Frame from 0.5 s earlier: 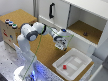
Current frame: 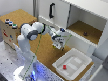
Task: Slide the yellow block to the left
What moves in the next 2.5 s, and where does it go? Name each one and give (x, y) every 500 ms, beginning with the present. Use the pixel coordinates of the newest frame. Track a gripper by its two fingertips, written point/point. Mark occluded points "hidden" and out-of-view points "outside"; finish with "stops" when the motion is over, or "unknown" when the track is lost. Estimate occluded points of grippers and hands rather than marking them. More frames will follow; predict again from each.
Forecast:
yellow block: (54, 46) (51, 44) (48, 42) (44, 40) stops
gripper: (57, 45)/(57, 45) (54, 43)/(54, 43) (50, 41)/(50, 41) (47, 39)/(47, 39) (45, 35)/(45, 35) (44, 35)/(43, 35)

